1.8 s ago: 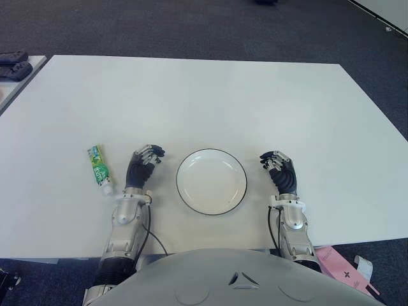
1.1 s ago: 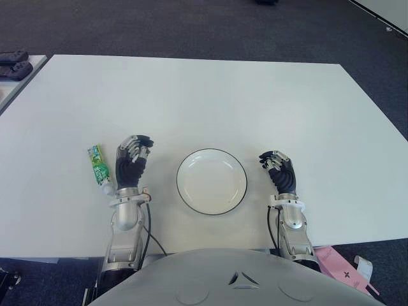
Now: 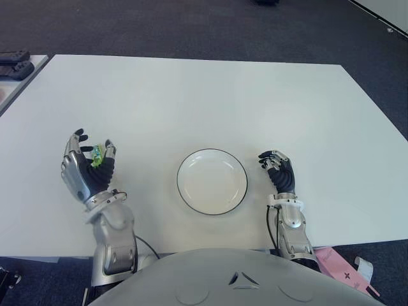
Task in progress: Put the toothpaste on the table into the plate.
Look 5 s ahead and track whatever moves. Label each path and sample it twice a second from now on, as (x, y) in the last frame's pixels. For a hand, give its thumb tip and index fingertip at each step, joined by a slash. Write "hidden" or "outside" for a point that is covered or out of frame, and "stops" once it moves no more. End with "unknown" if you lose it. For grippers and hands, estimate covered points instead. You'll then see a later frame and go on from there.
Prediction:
green toothpaste tube: (101, 170) (100, 169) (100, 169) (99, 167) (99, 164) (105, 160) (110, 159) (115, 159) stops
left robot hand: (108, 141)/(82, 130) (102, 143)/(74, 140) (96, 145)/(66, 150) (95, 146)/(64, 154) (104, 144)/(72, 148) (120, 141)/(89, 140) (129, 143)/(96, 136) (138, 145)/(103, 131) (130, 138)/(95, 121) (123, 135)/(94, 113) (121, 136)/(100, 110)

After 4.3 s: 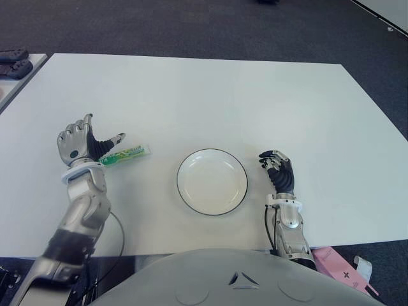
left robot hand: (124, 135)/(91, 115) (122, 135)/(98, 112) (119, 136)/(104, 108) (119, 140)/(112, 111) (122, 147)/(122, 123) (124, 163)/(130, 139) (133, 170)/(135, 150) (138, 168)/(141, 148) (141, 162)/(142, 141) (145, 156)/(143, 137) (144, 155)/(143, 136)
right robot hand: (263, 166)/(259, 156) (262, 166)/(258, 156) (261, 166)/(257, 157) (261, 166)/(257, 157) (260, 166)/(256, 157) (261, 168)/(257, 159) (261, 169)/(258, 159) (262, 170)/(258, 161) (263, 172)/(260, 162) (265, 173)/(262, 163) (266, 174)/(263, 164)

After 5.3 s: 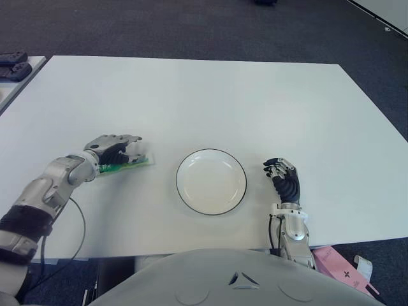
left robot hand: (144, 157)/(142, 138) (125, 166)/(131, 150) (115, 159)/(120, 144) (108, 158)/(110, 146) (109, 166)/(110, 155) (120, 173)/(120, 157) (123, 171)/(124, 153) (128, 170)/(130, 152) (136, 169)/(139, 150) (140, 171)/(146, 155) (142, 170)/(147, 153)

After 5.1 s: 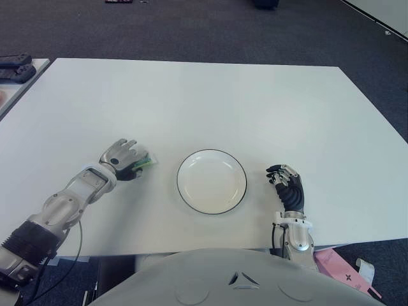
green toothpaste tube: (126, 165) (124, 164) (120, 164) (118, 163) (118, 163) (117, 162) (115, 161) (119, 142) (130, 128) (150, 132) (175, 148)
left robot hand: (142, 170)/(147, 152) (141, 168)/(146, 152) (138, 166)/(142, 152) (135, 165)/(139, 153) (136, 164)/(137, 153) (136, 163)/(136, 152) (136, 160)/(135, 150) (138, 139)/(136, 129) (149, 123)/(149, 112) (168, 128)/(170, 117) (192, 146)/(197, 136)

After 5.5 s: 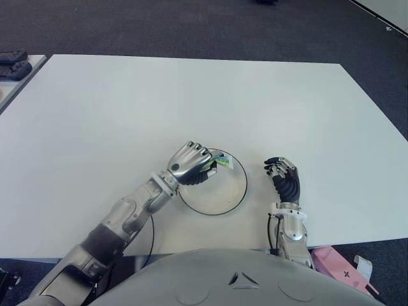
green toothpaste tube: (200, 164) (202, 176) (203, 173) (203, 182) stops
left robot hand: (215, 163)/(223, 155) (217, 178)/(226, 170) (219, 175)/(228, 167) (220, 191)/(233, 154) (222, 184)/(226, 142) (213, 171)/(208, 133) (186, 145)/(168, 119) (177, 140)/(160, 126) (173, 142)/(159, 132) (174, 145)/(162, 135) (176, 147)/(165, 138)

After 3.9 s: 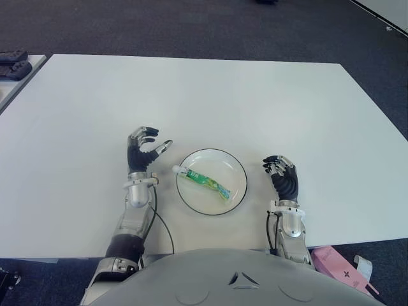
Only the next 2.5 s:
left robot hand: (172, 142)/(159, 131) (174, 144)/(162, 135) (176, 147)/(165, 138) (177, 149)/(166, 140) stops

